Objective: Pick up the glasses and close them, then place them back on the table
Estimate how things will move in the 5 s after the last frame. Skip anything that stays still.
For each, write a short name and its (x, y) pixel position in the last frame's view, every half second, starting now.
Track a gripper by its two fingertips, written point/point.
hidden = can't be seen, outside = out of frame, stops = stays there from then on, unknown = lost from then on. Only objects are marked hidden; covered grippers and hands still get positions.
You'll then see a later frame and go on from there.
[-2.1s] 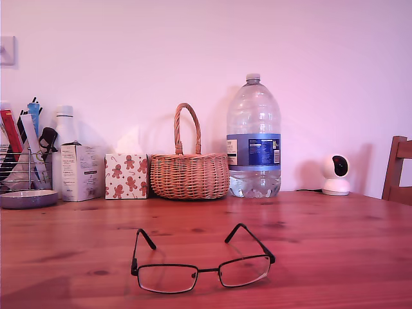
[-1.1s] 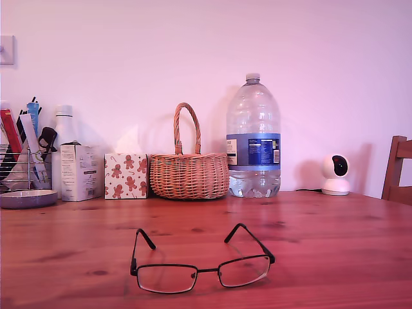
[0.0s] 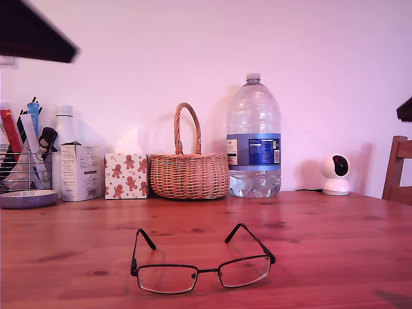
black-framed glasses: (203, 262) (203, 262) (203, 262) (203, 262) (203, 262) (203, 262) (203, 263) (204, 264) (204, 263) (203, 252) (204, 215)
robot's left gripper: (72, 59)/(72, 59) (144, 140)/(145, 140) (194, 215)/(198, 223) (220, 252)/(226, 264) (214, 267)/(220, 281) (217, 262)/(222, 276) (211, 273)/(216, 287) (217, 280)/(218, 283) (213, 282)/(214, 283) (209, 258)/(209, 259) (209, 210)/(209, 210)
robot's right gripper: (402, 116)/(402, 116) (402, 118)/(403, 119) (403, 118)/(403, 119) (406, 121)/(406, 121) (406, 121)/(406, 121) (406, 121)/(406, 121) (406, 121)/(406, 121) (406, 121)/(406, 121) (407, 125)/(408, 125) (397, 116)/(398, 116) (381, 101)/(381, 101)

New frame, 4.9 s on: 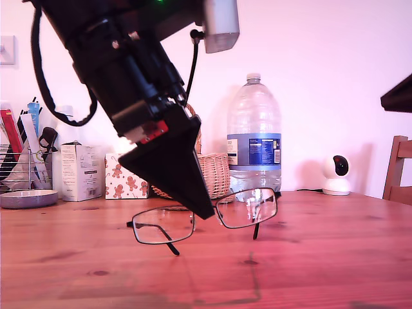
black-framed glasses: (204, 220) (203, 197) (208, 188) (207, 174) (201, 159) (202, 164) (203, 168) (204, 168) (201, 160) (202, 146) (203, 144)
robot's left gripper: (210, 214)/(211, 214) (207, 170)/(207, 170) (205, 131)/(206, 131) (202, 116)/(202, 116) (184, 92)/(184, 92) (190, 122)/(190, 122) (184, 113)/(184, 113) (185, 111)/(185, 110) (174, 114)/(175, 113) (176, 94)/(176, 93) (176, 92)/(176, 91)
robot's right gripper: (384, 104)/(384, 104) (365, 108)/(365, 109) (348, 110)/(348, 111) (347, 114)/(357, 127) (310, 92)/(325, 99) (294, 161)/(310, 159) (267, 198)/(284, 196) (246, 181)/(263, 183) (257, 170)/(277, 166) (266, 168)/(286, 165) (253, 167)/(275, 169)

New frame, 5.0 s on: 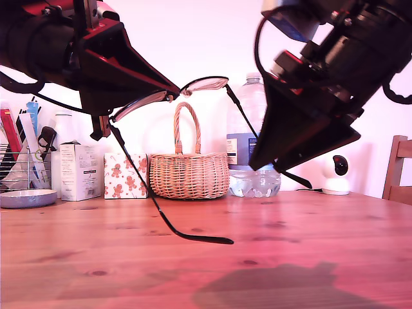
black-framed glasses: (203, 144) (200, 142) (190, 138) (179, 135) (174, 137) (172, 145) (170, 154) (170, 156) (172, 152) (174, 149) (174, 146)
robot's left gripper: (176, 92)/(176, 91) (178, 90)/(178, 89) (181, 90)/(181, 90) (184, 95)/(184, 94) (184, 95)/(184, 94) (179, 94)/(179, 93) (172, 125)/(172, 125) (175, 120)/(175, 120) (174, 110)/(174, 110) (174, 110)/(174, 109) (173, 115)/(173, 115)
robot's right gripper: (253, 167)/(275, 169) (228, 157)/(252, 163) (205, 145)/(230, 155) (181, 131)/(208, 146) (184, 141)/(212, 156) (184, 169)/(211, 168) (182, 166)/(210, 163) (169, 202)/(198, 194) (165, 232)/(195, 218) (197, 246)/(223, 227) (211, 240)/(236, 224)

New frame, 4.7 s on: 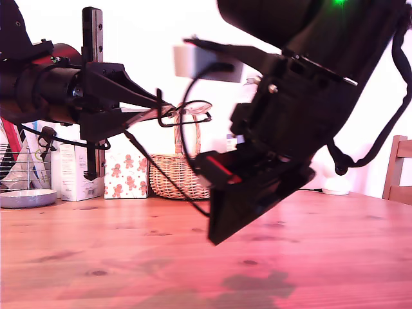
black-framed glasses: (175, 147) (174, 145) (172, 143) (166, 131) (164, 134) (163, 140) (162, 147) (164, 149) (167, 149) (168, 147) (168, 141)
robot's left gripper: (173, 110)/(173, 110) (173, 114)/(173, 114) (172, 107)/(172, 106) (160, 81)/(160, 80) (161, 105)/(161, 104) (160, 105)/(160, 105) (160, 105)/(160, 104) (159, 105)/(159, 104) (163, 104)/(163, 103) stops
robot's right gripper: (212, 240)/(236, 223) (195, 243)/(221, 226) (153, 216)/(179, 203) (156, 232)/(180, 217) (180, 244)/(197, 222) (190, 236)/(203, 211) (189, 255)/(201, 230) (191, 245)/(204, 221) (190, 276)/(202, 248) (197, 263)/(209, 235) (203, 241)/(216, 215)

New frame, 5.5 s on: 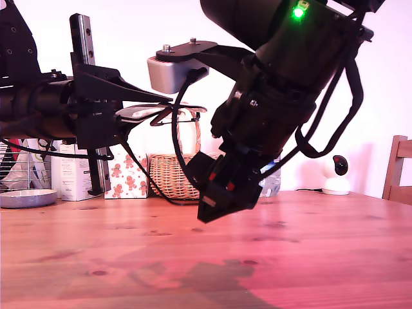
black-framed glasses: (168, 135) (167, 129) (163, 125) (160, 121) (160, 128) (165, 137) (171, 142) (189, 154) (207, 165) (200, 191) (197, 222)
robot's left gripper: (169, 102)/(169, 102) (169, 102)/(169, 102) (169, 102)/(169, 102) (162, 104)/(162, 104) (159, 112)/(159, 111) (162, 126)/(162, 125) (171, 126)/(171, 125) (193, 134)/(193, 133) (210, 150)/(210, 149) (204, 175)/(204, 174) (200, 195)/(200, 195)
robot's right gripper: (202, 218)/(216, 194) (207, 199)/(222, 176) (208, 184)/(222, 161) (249, 195)/(263, 173) (273, 192)/(277, 190) (270, 79)/(271, 79) (334, 70)/(334, 70) outside outside outside outside

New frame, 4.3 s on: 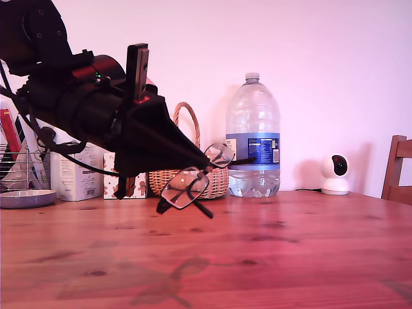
black-framed glasses: (202, 178) (199, 210) (196, 241) (191, 258) (190, 266) (190, 271) stops
robot's left gripper: (207, 163)/(207, 163) (201, 187)/(201, 187) (205, 223)/(205, 223) (201, 238)/(201, 238) (196, 255)/(196, 254) (192, 261)/(200, 252) (188, 236)/(195, 228) (156, 178)/(156, 178) (130, 111)/(130, 111) (103, 95)/(103, 95) (57, 66)/(58, 66)

